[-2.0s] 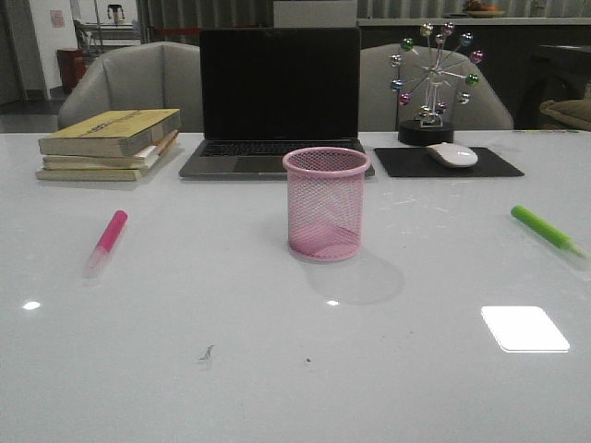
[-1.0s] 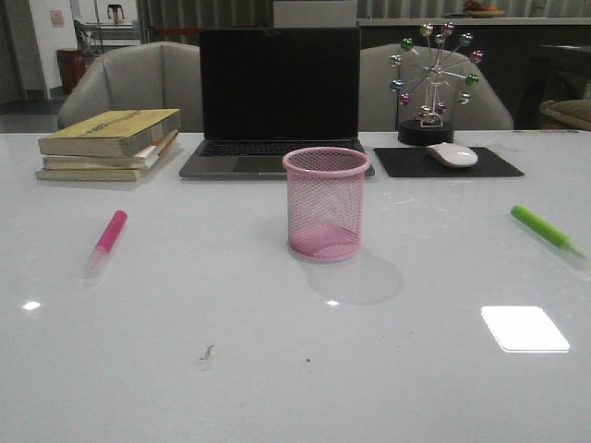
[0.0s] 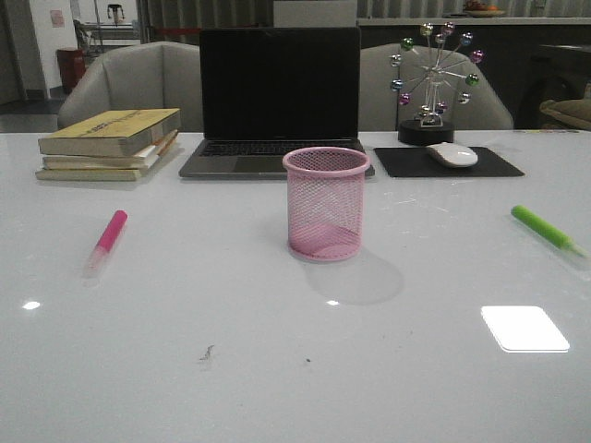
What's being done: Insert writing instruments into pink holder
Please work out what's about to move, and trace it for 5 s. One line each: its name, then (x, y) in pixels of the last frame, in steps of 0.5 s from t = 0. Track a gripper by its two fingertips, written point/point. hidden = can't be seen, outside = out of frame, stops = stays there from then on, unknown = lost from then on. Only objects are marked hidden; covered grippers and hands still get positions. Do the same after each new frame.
robot's right gripper: outside outside outside outside outside outside (533, 148)/(572, 150) (533, 187)/(571, 188) (527, 221)/(563, 222) (521, 237)/(556, 238) (524, 236)/(549, 237)

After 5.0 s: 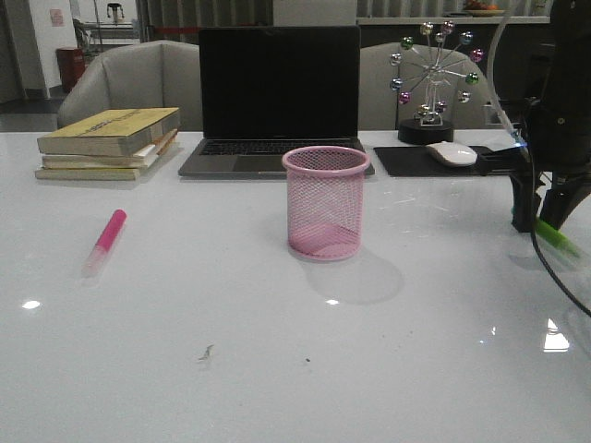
green highlighter pen: (550, 234) (494, 93) (356, 41) (307, 137) (323, 166) (327, 180) (323, 182) (319, 185) stops
robot's right gripper: (524, 235)/(549, 236) (478, 79)/(503, 79) (332, 17)/(355, 19) (288, 102)/(311, 102) (284, 95)/(312, 94) (324, 29)/(362, 25) outside outside outside outside outside

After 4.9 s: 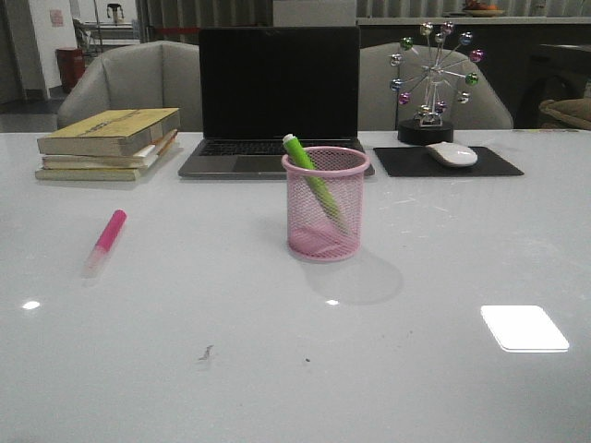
pink highlighter pen: (105, 243) (105, 243) (104, 243) (103, 243) (111, 224) (133, 180) (164, 138) (229, 108) (293, 78) (343, 97) (343, 140)
robot's left gripper: outside (67, 108)/(95, 109) (88, 183)/(116, 183) (96, 225)/(123, 223) (100, 236)/(118, 234) (105, 234)/(122, 232) (170, 88)/(184, 86) outside (305, 21)/(324, 21) (353, 65)/(371, 65) (348, 96)/(377, 96)

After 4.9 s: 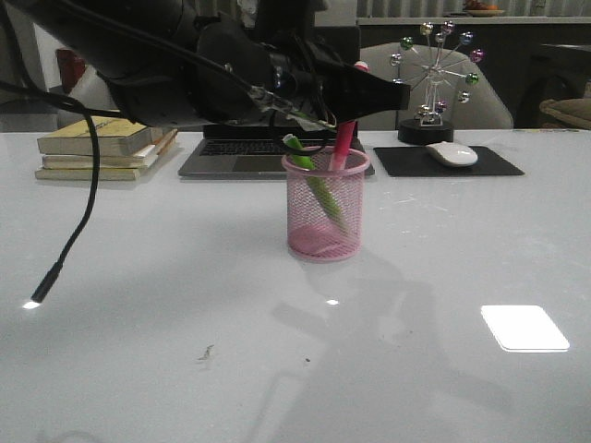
pink highlighter pen: (347, 123) (333, 187) stops
robot's left gripper: (353, 101)/(371, 101) (339, 63)/(382, 62) outside outside outside outside outside outside outside outside outside

